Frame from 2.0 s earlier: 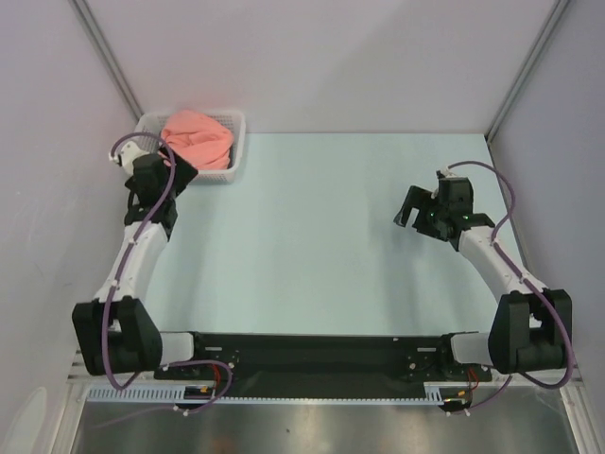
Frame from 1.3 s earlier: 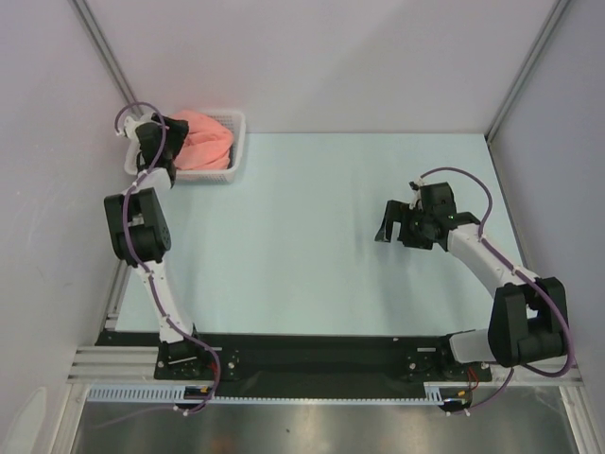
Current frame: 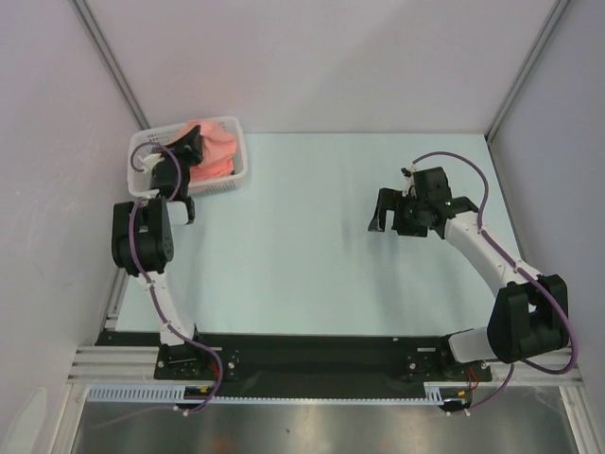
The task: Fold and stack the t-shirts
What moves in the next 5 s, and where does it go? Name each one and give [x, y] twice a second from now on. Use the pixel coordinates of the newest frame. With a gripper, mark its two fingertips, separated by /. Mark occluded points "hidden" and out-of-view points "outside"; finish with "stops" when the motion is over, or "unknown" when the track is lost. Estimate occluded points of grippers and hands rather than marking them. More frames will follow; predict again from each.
salmon pink t-shirt: [202, 151] [237, 148] [301, 236] [333, 297] [335, 297] [379, 220] [367, 264] [368, 266] [369, 266] [355, 252] [342, 254]
robot's left gripper: [197, 126]/[197, 126] [210, 91]/[210, 91] [282, 197]/[299, 187] [282, 266]/[307, 262] [295, 296]/[307, 296] [317, 199]/[332, 199] [243, 253]/[273, 249] [301, 270]/[321, 273] [303, 264]/[319, 268] [301, 244]/[301, 244] [270, 216]/[270, 216]
robot's right gripper: [370, 228]/[398, 233] [367, 230]/[396, 232] [376, 238]/[406, 242] [362, 286]/[385, 291] [351, 288]/[351, 288] [386, 176]/[386, 176] [315, 225]/[339, 230] [366, 263]/[389, 268] [368, 276]/[384, 276] [386, 237]/[386, 237] [406, 220]/[406, 220]

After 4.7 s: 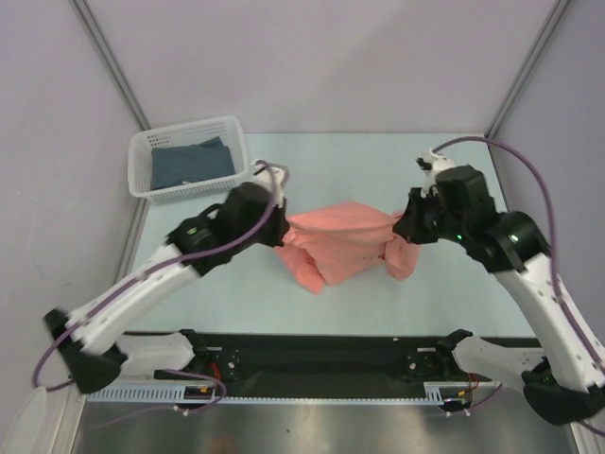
salmon pink t-shirt: [346, 242] [338, 262] [355, 279] [354, 279] [360, 256] [357, 252] stops
robot's left gripper: [287, 226]/[287, 226] [280, 185]/[306, 190] [262, 258]/[284, 264] [293, 299]/[305, 305] [295, 295]/[311, 301] [284, 275]/[300, 278] [321, 280]/[330, 283] [324, 290]/[332, 293] [324, 296]/[330, 299] [322, 301]/[325, 302] [320, 299]/[320, 299]
robot's right gripper: [397, 227]/[397, 227] [417, 205]/[428, 210] [392, 250]/[416, 256] [406, 289]/[410, 291] [398, 219]/[415, 225] [411, 260]/[425, 267] [404, 281]/[417, 289] [404, 287]/[416, 295] [403, 290]/[416, 297] [403, 291]/[415, 298] [403, 295]/[412, 301]

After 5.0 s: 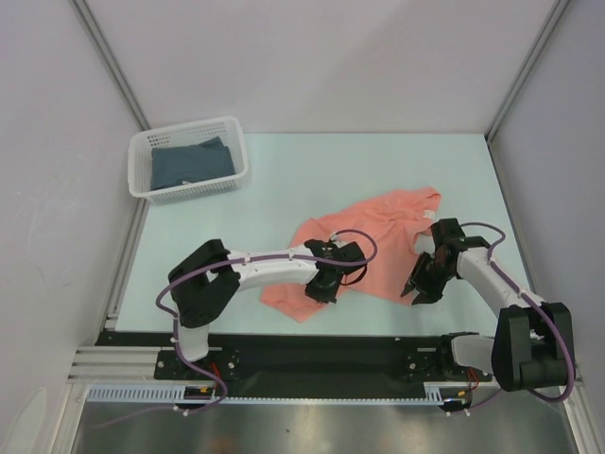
salmon pink t-shirt: [356, 252] [356, 252] [356, 252] [359, 230] [356, 182] [373, 197] [387, 264] [359, 248] [352, 236] [335, 165] [368, 138]
robot's left gripper: [321, 300]/[321, 300] [321, 287]/[321, 287] [317, 282]/[317, 282] [291, 233]/[291, 233] [226, 125]/[226, 125] [89, 121]/[89, 121] [173, 132]/[173, 132] [249, 176]/[249, 176] [253, 172]/[253, 172] [213, 100]/[213, 100] [121, 89]/[121, 89]
robot's right gripper: [403, 295]/[412, 301] [405, 300]/[414, 307] [406, 300]/[410, 303] [425, 217]/[425, 217] [510, 88]/[510, 88] outside [570, 62]/[570, 62] [455, 126]/[455, 126] [439, 131]/[439, 131] [472, 66]/[472, 66] [575, 17]/[575, 17]

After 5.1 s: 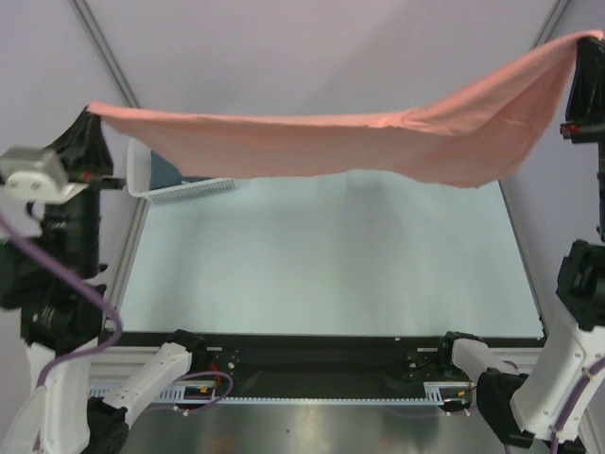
salmon pink t-shirt: [378, 135] [365, 229] [349, 243] [348, 241] [348, 241] [347, 248] [347, 249] [347, 243] stops
robot's left gripper: [97, 102]/[97, 102] [136, 110]/[136, 110] [234, 158]/[234, 158] [246, 158]/[246, 158] [246, 159]/[246, 159] [240, 170]/[240, 170] [239, 178]/[239, 178] [221, 158]/[247, 161] [207, 153]/[215, 151] [258, 158]/[262, 157] [252, 161]/[258, 159]
robot's right gripper: [589, 30]/[589, 30] [546, 33]/[546, 33] [440, 116]/[440, 116] [423, 130]/[423, 130] [429, 131]/[429, 131] [437, 164]/[437, 164] [437, 168]/[437, 168] [419, 123]/[432, 134] [387, 178]/[408, 190] [388, 198]/[410, 209] [404, 218]/[425, 233]

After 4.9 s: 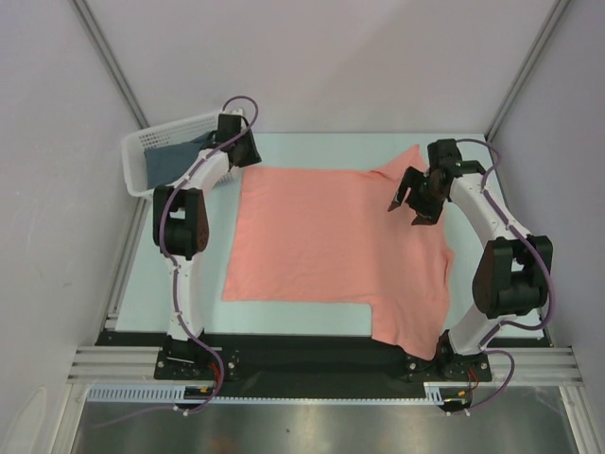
robot's left gripper: [254, 161]/[259, 160] [254, 155]/[266, 152] [274, 212]/[285, 210] [267, 219]/[277, 218] [264, 221]/[274, 219] [268, 214]/[278, 212] [271, 225]/[281, 223] [268, 229]/[278, 227] [270, 227]/[280, 225] stops
robot's right gripper: [391, 210]/[413, 222] [445, 236]/[459, 251] [447, 255]/[458, 266] [451, 261]/[455, 265] [473, 267]/[474, 269] [465, 205]/[486, 225] [438, 183]/[456, 199] [433, 192]/[437, 195] [390, 191]/[409, 202] [428, 189]/[447, 206] [426, 208]/[441, 219]

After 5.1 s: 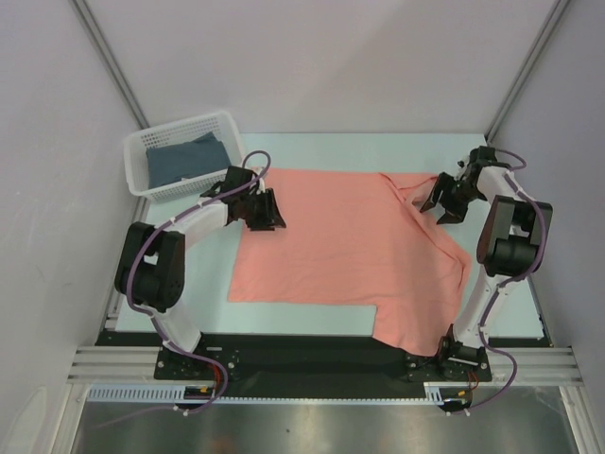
salmon pink t-shirt: [356, 248] [358, 247] [364, 245] [372, 242] [372, 242] [372, 242] [372, 242] [369, 234] [367, 219] stops
robot's left gripper: [275, 228]/[285, 226] [275, 227]/[285, 225] [274, 228]/[284, 226] [252, 241]/[263, 238] [240, 284]/[251, 278] [242, 301]/[251, 294] [253, 289]/[253, 289] [256, 247]/[256, 247] [257, 224]/[257, 224] [263, 223]/[263, 223] [263, 222]/[263, 222]
robot's right gripper: [422, 212]/[438, 222] [431, 217]/[436, 220] [459, 214]/[460, 215] [463, 189]/[487, 202] [404, 240]/[427, 248] [403, 238]/[425, 246] [402, 243]/[419, 248] [388, 220]/[398, 224] [415, 217]/[437, 230] [415, 288]/[428, 302] [412, 309]/[419, 317]

